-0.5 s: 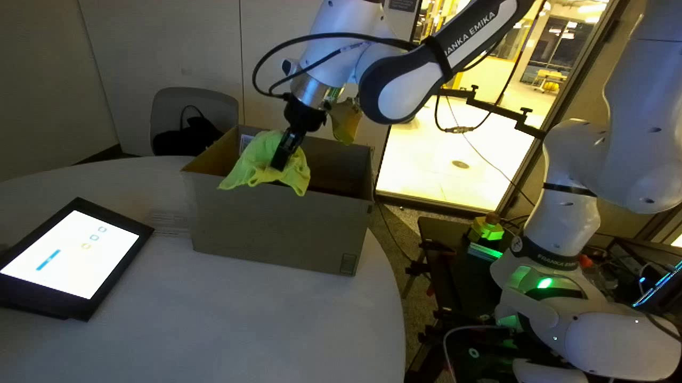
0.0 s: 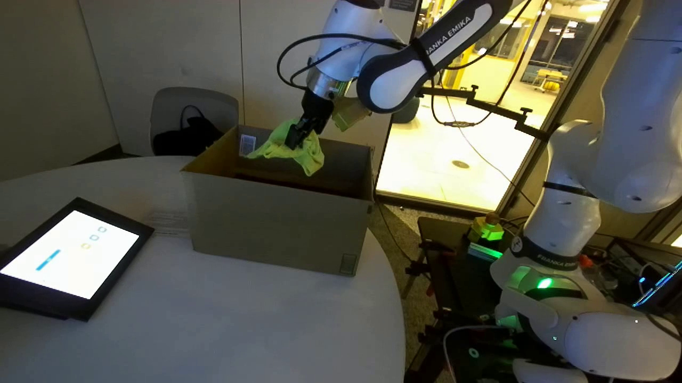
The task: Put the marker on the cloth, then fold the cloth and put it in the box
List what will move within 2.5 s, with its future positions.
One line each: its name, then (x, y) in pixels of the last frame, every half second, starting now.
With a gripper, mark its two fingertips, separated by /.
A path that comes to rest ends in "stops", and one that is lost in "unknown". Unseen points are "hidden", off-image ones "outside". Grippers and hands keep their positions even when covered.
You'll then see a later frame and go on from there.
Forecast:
yellow-green cloth: (289, 147) (299, 181) hidden hidden hidden hidden
gripper: (302, 147)/(297, 150) (306, 183)/(302, 186) (307, 199)/(298, 206) (308, 177)/(289, 192) (312, 140)/(293, 159) (341, 128)/(327, 150)

